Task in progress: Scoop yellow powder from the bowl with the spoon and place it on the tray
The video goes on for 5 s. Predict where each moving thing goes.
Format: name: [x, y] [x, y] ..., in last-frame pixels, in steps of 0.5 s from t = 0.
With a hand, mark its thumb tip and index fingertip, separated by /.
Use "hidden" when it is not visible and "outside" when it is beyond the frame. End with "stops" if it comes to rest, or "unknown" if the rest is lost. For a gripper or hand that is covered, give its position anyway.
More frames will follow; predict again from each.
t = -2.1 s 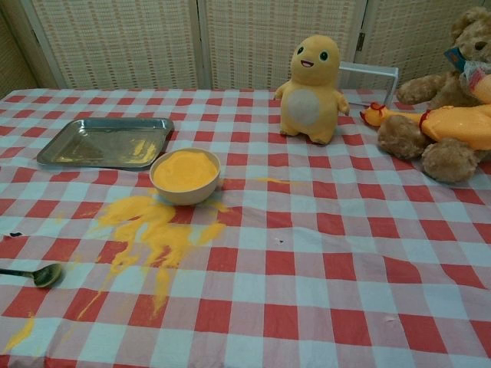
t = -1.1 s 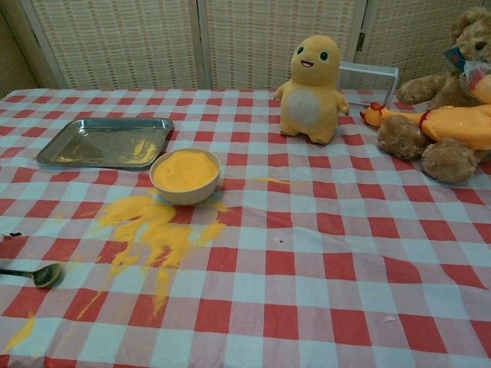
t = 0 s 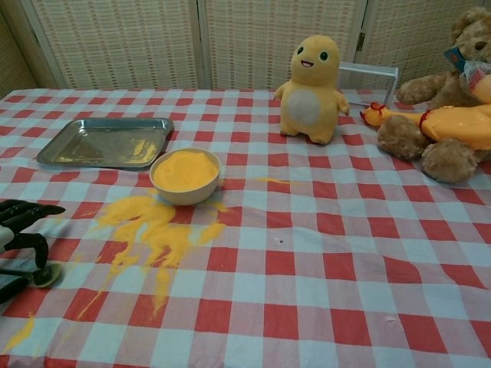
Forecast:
dark metal spoon: [31, 274] [29, 277] [29, 274] [40, 253] [102, 199] [152, 165] [167, 163] [169, 168] [169, 168] [169, 168] [164, 176]
five-fingered robot hand: [27, 281]/[41, 266] [28, 278]/[34, 271] [29, 276]/[35, 269] [41, 256]/[47, 249] [102, 201]/[108, 195] [151, 167]/[157, 162] [168, 162]/[177, 153] [167, 153]/[180, 140] [148, 149]/[163, 139] [124, 155]/[140, 152] [121, 169]/[137, 171]

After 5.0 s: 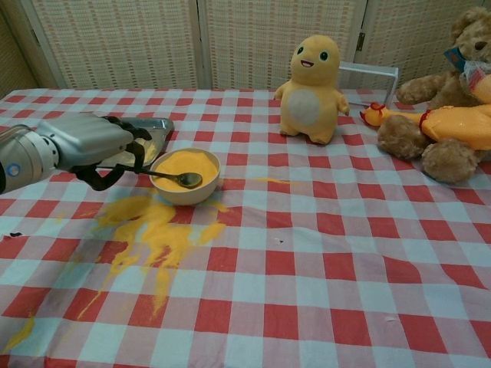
dark metal spoon: [164, 176] [163, 182] [164, 186] [172, 187] [182, 187] stops
five-fingered robot hand: [121, 169]/[137, 171] [122, 186]/[139, 187] [127, 195]/[144, 196] [142, 195]/[157, 198] [156, 199]/[173, 195] [159, 204]/[179, 189] [159, 210]/[177, 185] [179, 212]/[192, 188] [186, 214]/[197, 191] [186, 212]/[193, 194] [185, 210]/[190, 198]

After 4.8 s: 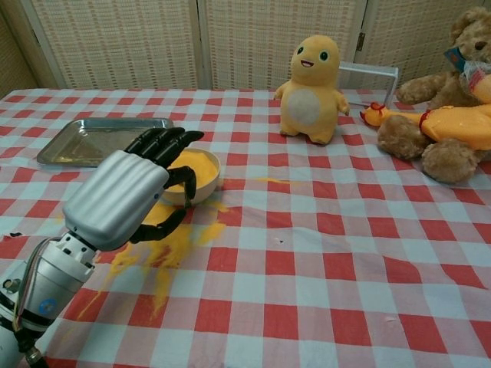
dark metal spoon: [186, 186] [186, 186] [186, 186] [186, 186] [186, 185] [183, 180] [179, 167] [176, 152] [172, 150] [167, 156] [167, 154]
five-fingered robot hand: [184, 211]/[190, 197] [186, 209]/[190, 198] [189, 208]/[193, 198] [186, 206]/[188, 199] [186, 204]/[188, 199] [187, 195]/[188, 189] [177, 167]/[180, 163] [168, 140]/[171, 136] [161, 131]/[164, 126] [151, 133]/[156, 129] [147, 128]/[151, 124]

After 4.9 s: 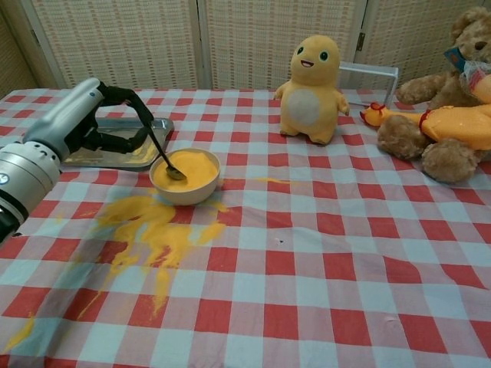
dark metal spoon: [166, 156] [172, 144] [178, 147] [176, 159] [173, 152] [174, 137] [175, 136] [175, 147] [173, 148] [178, 140] [182, 141]
five-fingered robot hand: [145, 130]/[150, 127] [153, 118]/[158, 114] [159, 118]/[163, 113] [157, 128]/[162, 124] [157, 121]/[161, 117] [158, 107]/[162, 102] [161, 108]/[165, 103] [163, 121]/[166, 117] [159, 118]/[163, 114] [164, 110]/[169, 106] [169, 117]/[174, 113]

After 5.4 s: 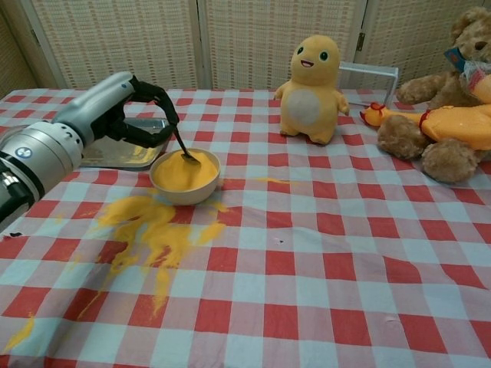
dark metal spoon: [185, 148] [175, 164] [175, 159] [178, 159] [181, 141] [180, 137] [172, 144] [166, 118] [124, 106] [122, 130] [123, 142]
five-fingered robot hand: [170, 128]/[175, 124] [160, 131]/[166, 128] [161, 125]/[166, 121] [163, 126]/[169, 123] [170, 105]/[173, 101] [169, 100]/[173, 97] [158, 104]/[164, 103] [145, 76]/[151, 77] [102, 72]/[108, 73] [103, 101]/[108, 100] [101, 107]/[101, 89]

